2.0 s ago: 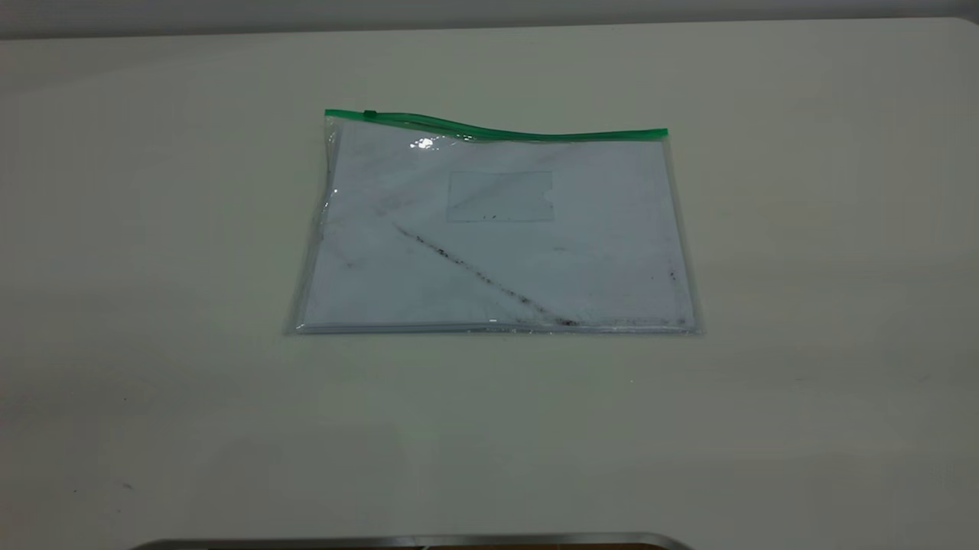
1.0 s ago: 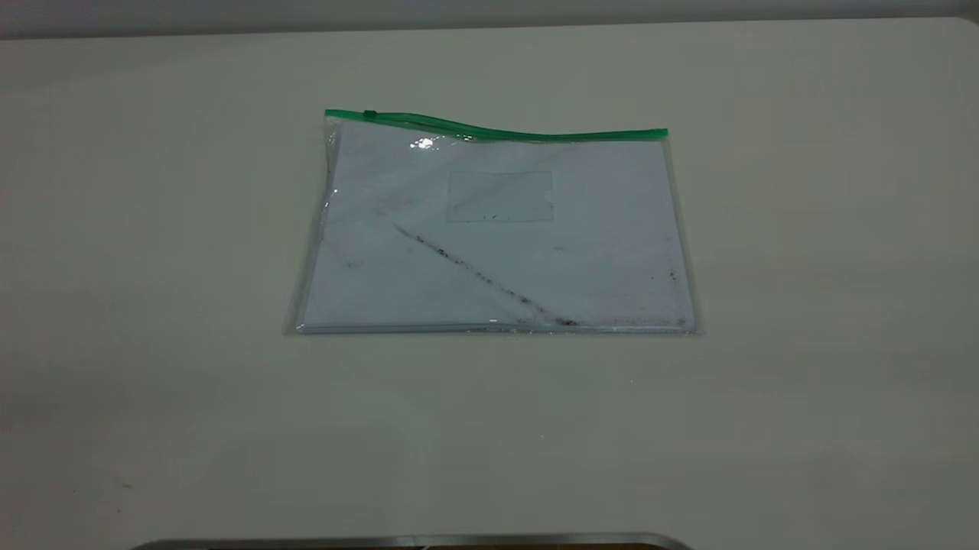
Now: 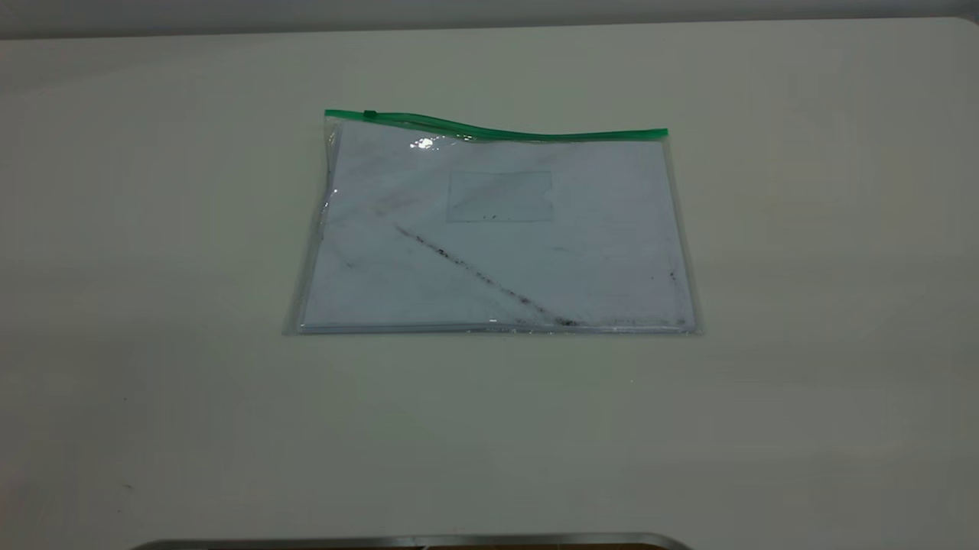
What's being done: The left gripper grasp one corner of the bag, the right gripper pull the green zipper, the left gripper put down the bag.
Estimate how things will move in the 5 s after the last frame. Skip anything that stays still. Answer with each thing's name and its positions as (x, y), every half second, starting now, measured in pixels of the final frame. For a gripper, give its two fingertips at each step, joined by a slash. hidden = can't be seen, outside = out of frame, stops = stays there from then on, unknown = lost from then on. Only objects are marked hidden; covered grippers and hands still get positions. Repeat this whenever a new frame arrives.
clear document bag with green zipper: (497, 228) (497, 228) (497, 228) (497, 228) (497, 228) (497, 227) (497, 221) (493, 191) (466, 246) (462, 258) (474, 256)
robot's left gripper: outside outside outside (120, 60)/(161, 50) (263, 114)/(295, 96) (341, 177)/(374, 162) (378, 175)/(400, 167) (400, 115)/(402, 115) (391, 138)/(391, 141) (388, 142)/(387, 146) (411, 123)/(411, 128)
robot's right gripper: outside outside outside (643, 6)/(699, 6) (628, 10)/(684, 14) outside/(677, 7) outside/(676, 5) outside/(644, 2) outside (446, 94)/(482, 69) (446, 60)/(485, 36)

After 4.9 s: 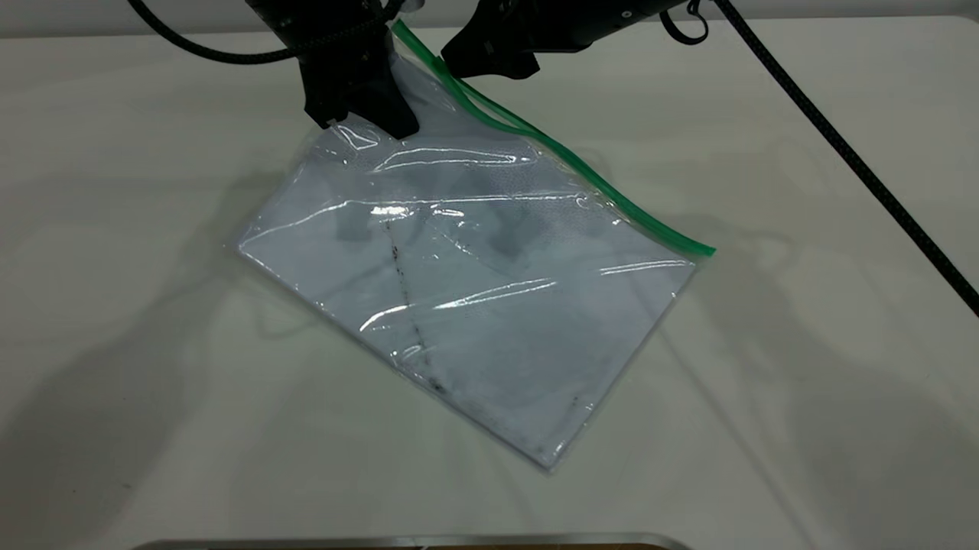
clear document bag with green zipper: (474, 257) (472, 255) (471, 255) (472, 255) (474, 254) (474, 254) (446, 230) (400, 192) (353, 149) (300, 95) (301, 82)
robot's left gripper: (411, 126)/(410, 131) (412, 121)/(411, 126) (412, 121)/(411, 126) (412, 120)/(411, 126) (413, 120)/(412, 126) (416, 119)/(415, 125) (409, 97)/(409, 101) (375, 69)/(374, 73) outside/(326, 3) outside outside
robot's right gripper: (446, 59)/(486, 35) (441, 75)/(476, 53) (425, 76)/(457, 56) (420, 70)/(445, 54) (425, 70)/(449, 56) (435, 64)/(438, 62) (442, 59)/(444, 58) (447, 57)/(450, 56) (469, 85)/(472, 84) (512, 114)/(515, 112) (549, 129)/(552, 126)

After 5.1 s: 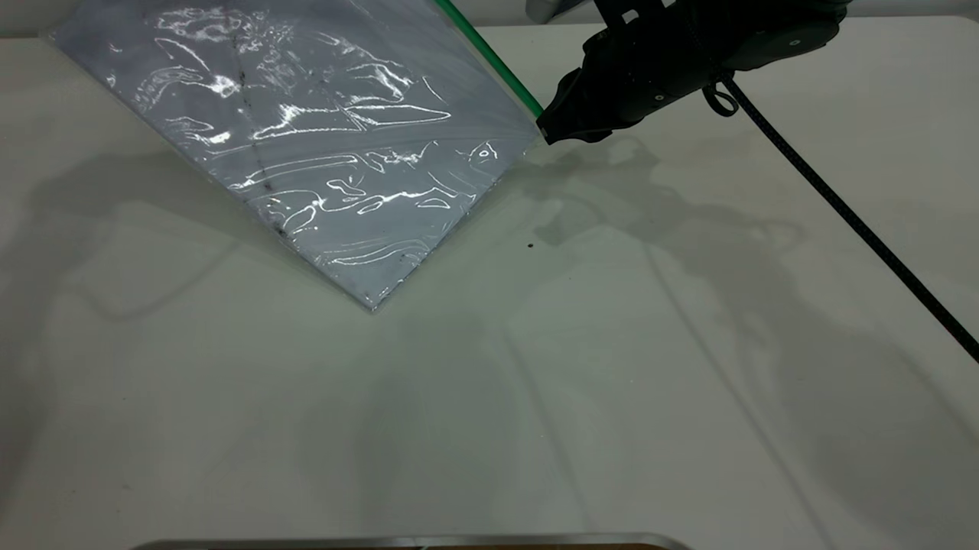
clear document bag with green zipper: (303, 81) (351, 150) (444, 216) (460, 237) (463, 244) stops
robot's left gripper: outside (297, 20)/(298, 22) (385, 87)/(392, 91) (307, 18)/(331, 8) outside stops
robot's right gripper: (548, 129)/(551, 126) (524, 95)/(552, 83) outside outside outside stops

